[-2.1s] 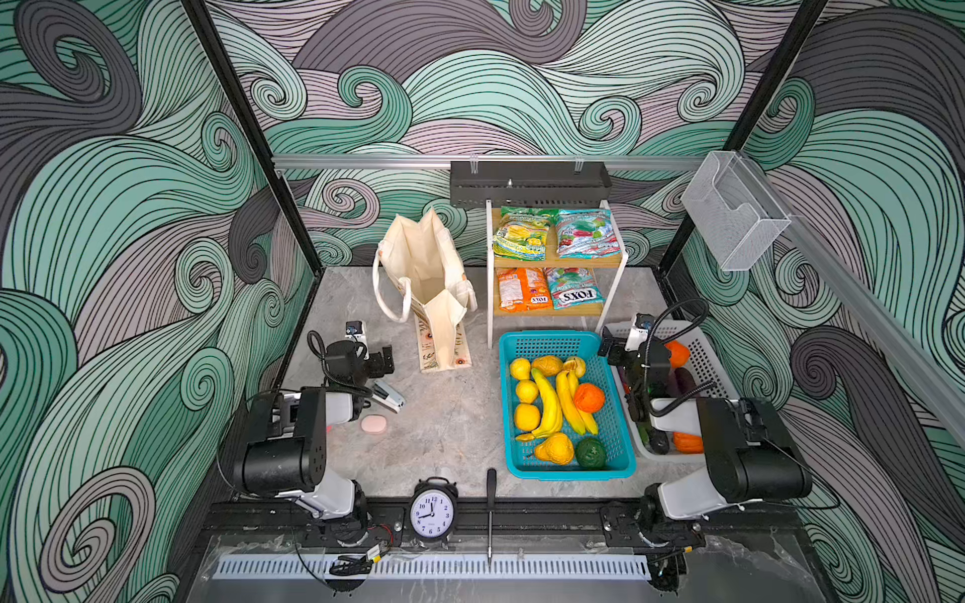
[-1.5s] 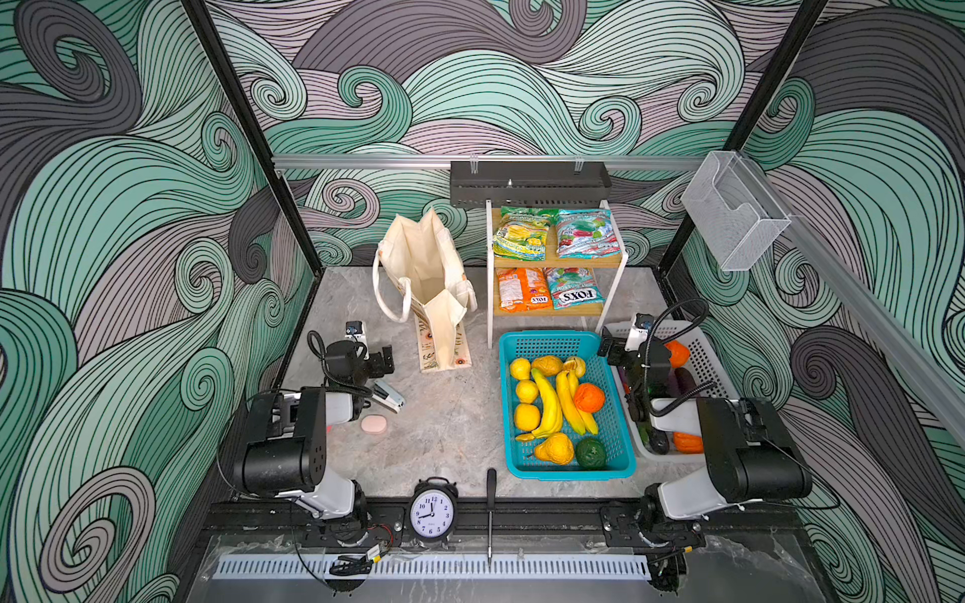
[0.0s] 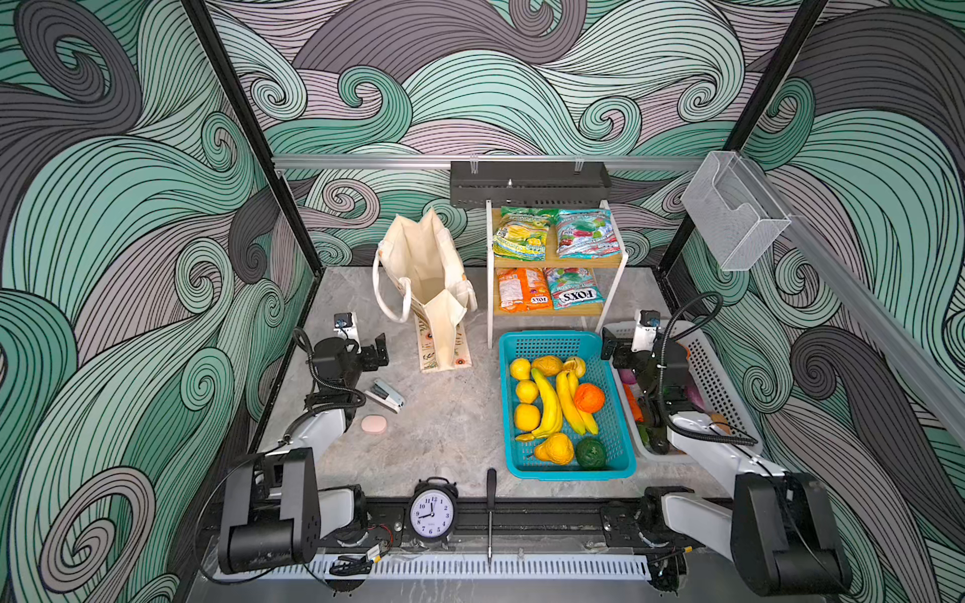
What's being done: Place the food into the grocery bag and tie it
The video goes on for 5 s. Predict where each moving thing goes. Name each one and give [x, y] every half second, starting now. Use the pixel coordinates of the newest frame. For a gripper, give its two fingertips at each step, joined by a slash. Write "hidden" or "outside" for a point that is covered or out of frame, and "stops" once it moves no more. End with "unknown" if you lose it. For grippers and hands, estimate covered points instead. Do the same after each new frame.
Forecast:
cream canvas grocery bag: [428, 283] [428, 283] [428, 283] [428, 283] [429, 284] [429, 285] [430, 286] [436, 313] [433, 335] [435, 344] [436, 346]
robot's left gripper: [348, 338]/[384, 335] [336, 340]/[368, 323] [345, 323]/[374, 302] [389, 288]/[432, 284] [439, 288]/[476, 307] [441, 292]/[469, 315] [444, 304]/[449, 309] [449, 337]/[452, 340] [441, 373]/[446, 377] [438, 368]/[467, 390] [380, 328]/[428, 336]
robot's right gripper: [604, 329]/[641, 329] [594, 319]/[623, 323] [553, 328]/[577, 320] [542, 331]/[568, 322] [544, 332]/[570, 325] [544, 333]/[571, 327] [544, 332]/[570, 327] [531, 334]/[554, 328] [510, 340]/[532, 331] [509, 340]/[532, 331] [510, 326]/[537, 322]

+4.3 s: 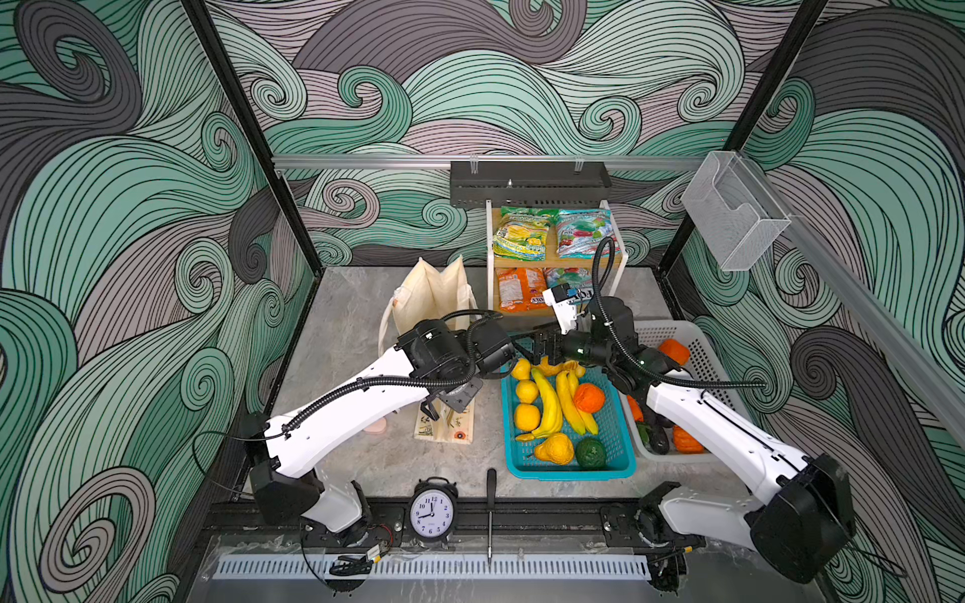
robot's left gripper: [441, 377]/[455, 388] [416, 340]/[460, 362] [376, 334]/[421, 337] [398, 337]/[399, 337] [392, 350]/[415, 349] [394, 346]/[394, 346] [370, 346]/[371, 346] [365, 356]/[366, 356] [377, 355]/[392, 353] [385, 352]/[386, 352] [380, 359]/[382, 358]
robot's right gripper: [509, 340]/[532, 331] [511, 336]/[537, 329] [491, 332]/[521, 326] [467, 351]/[498, 341] [447, 355]/[473, 347] [471, 344]/[472, 344] [511, 337]/[512, 336] [523, 344]/[524, 344] [499, 351]/[508, 348] [492, 351]/[493, 351] [501, 357]/[509, 354]

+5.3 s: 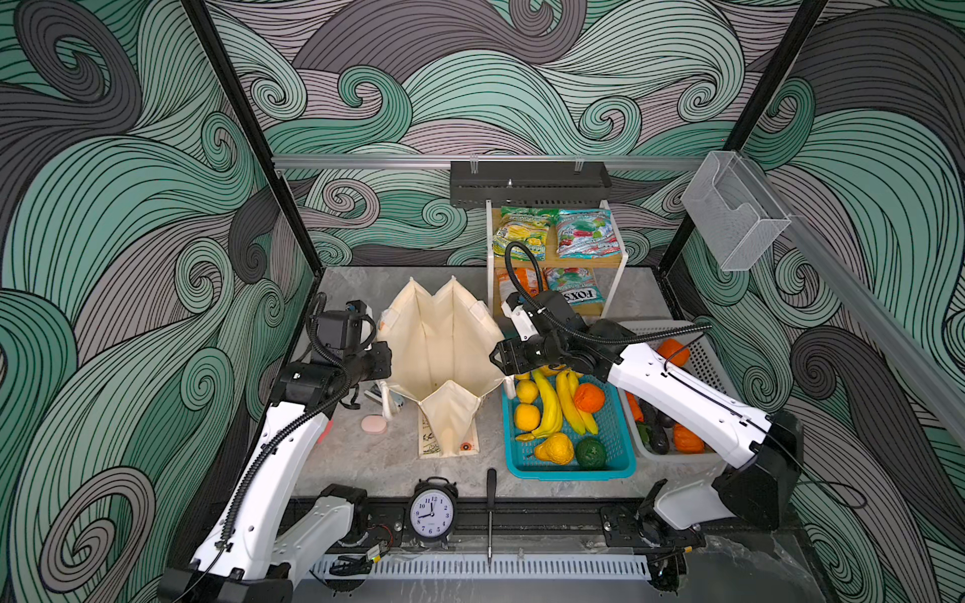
large banana bunch: [544, 407] [544, 407] [544, 407] [544, 407] [544, 407] [545, 405] [546, 398] [544, 384] [543, 366] [518, 345] [464, 333]
robot's right gripper: [491, 358]/[516, 350] [523, 346]/[558, 338] [547, 383]/[584, 377] [543, 396]/[579, 391] [537, 405]/[567, 400] [541, 409]/[560, 406] [548, 407]/[560, 406] [547, 391]/[557, 391] [546, 382]/[555, 382] [531, 346]/[539, 344] [457, 330]/[467, 326]

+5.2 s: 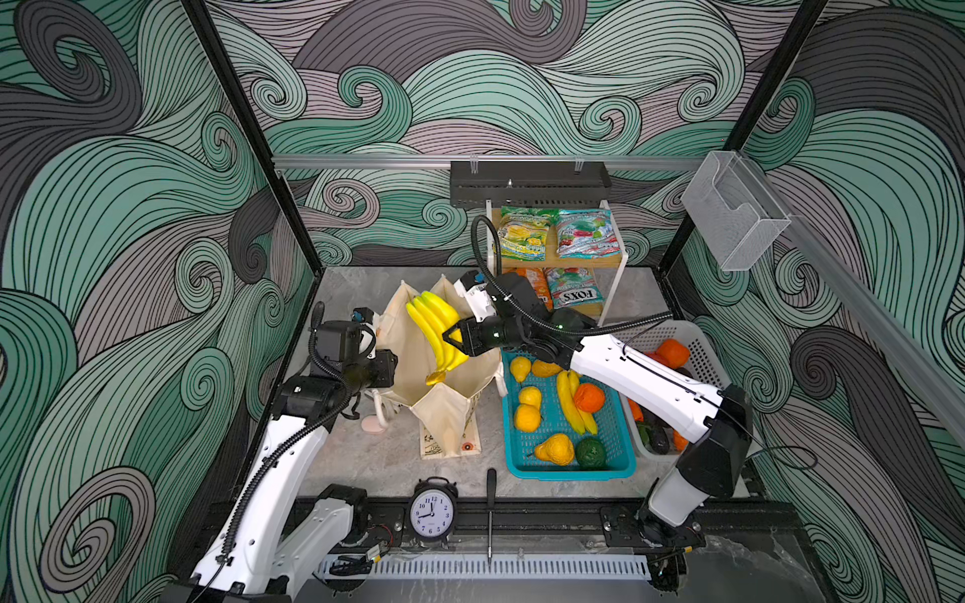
large banana bunch: [439, 330] [433, 345] [434, 353] [437, 356] [441, 360] [440, 359] [440, 357] [440, 356] [460, 362] stops
robot's left gripper: [384, 360]/[398, 359] [387, 359]/[400, 359] [394, 358]/[407, 358] [394, 358]/[407, 358] [394, 358]/[407, 358] [394, 358]/[407, 358] [394, 358]/[407, 358] [388, 357]/[401, 357] [386, 357]/[397, 356] [383, 357]/[384, 357] [377, 358]/[378, 358]
robot's right gripper: [444, 337]/[454, 333] [437, 357]/[447, 353] [442, 362]/[453, 357] [446, 375]/[456, 369] [450, 373]/[460, 369] [445, 368]/[456, 365] [438, 379]/[463, 371] [436, 360]/[466, 350] [462, 346]/[497, 334] [470, 340]/[502, 328] [531, 338]/[559, 334]

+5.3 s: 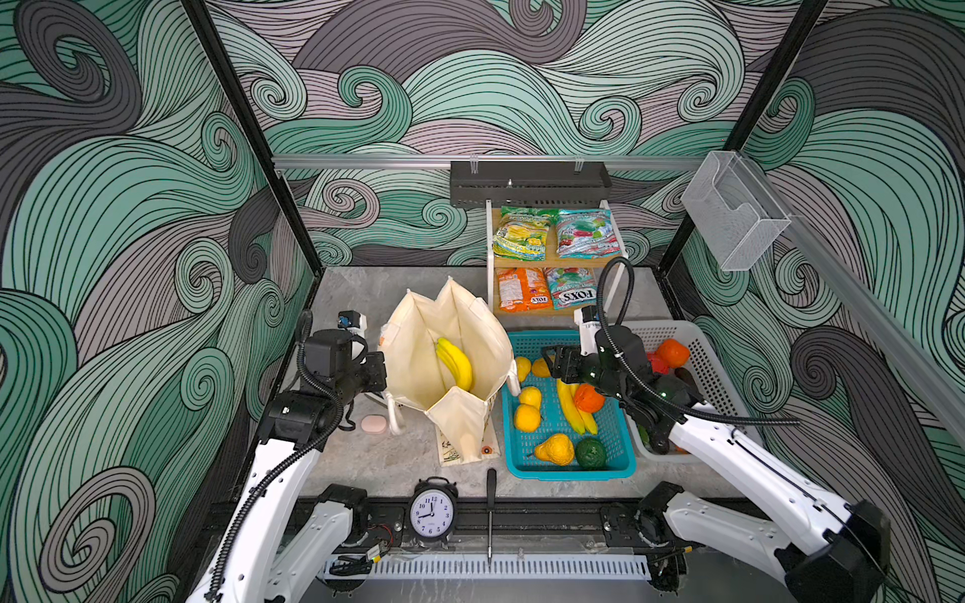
brownish-yellow fruit: [546, 366] [546, 366] hidden hidden hidden hidden hidden [539, 331] [495, 327] [455, 339] hidden
orange: [588, 398] [588, 398] [586, 407] [584, 416] stops
robot's right gripper: [542, 350]/[566, 350] [534, 362]/[553, 363] [533, 362]/[561, 362] [529, 367]/[556, 366] [534, 375]/[555, 374] [531, 372]/[549, 371] [528, 355]/[545, 354] [536, 338]/[553, 335] [483, 337]/[500, 329] [432, 366]/[447, 355] [430, 391]/[445, 382]

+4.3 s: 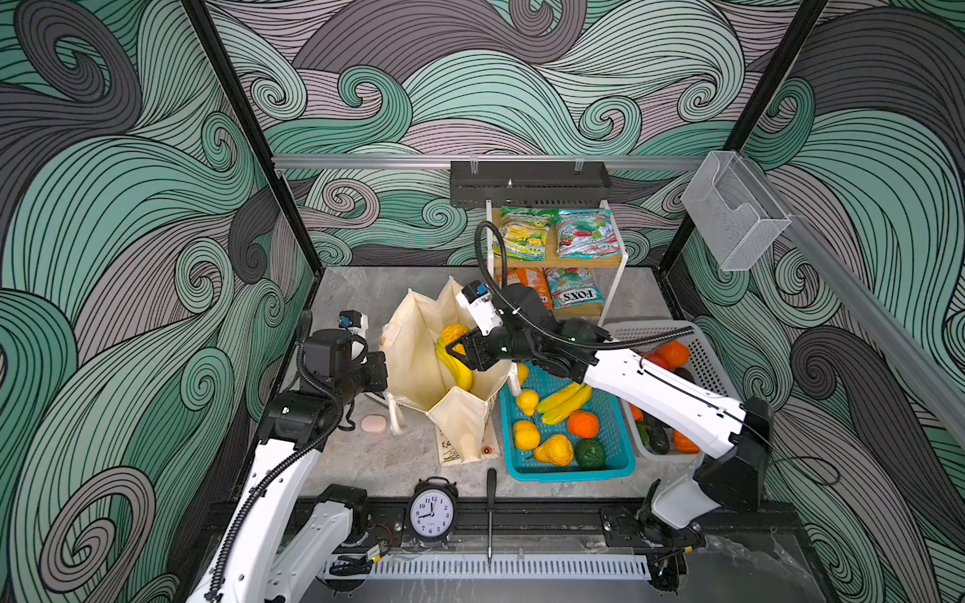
brownish-yellow fruit: [455, 339] hidden hidden hidden hidden hidden [445, 386] stops
robot's right gripper: [448, 350]/[464, 340] [428, 384]/[442, 374] [434, 400]/[448, 390] [440, 402]/[455, 393] [434, 403]/[456, 390] [427, 380]/[459, 362] [459, 358]/[494, 338] [538, 346]/[576, 339] [537, 369]/[572, 364] [519, 377]/[548, 374] [509, 370]/[531, 370]

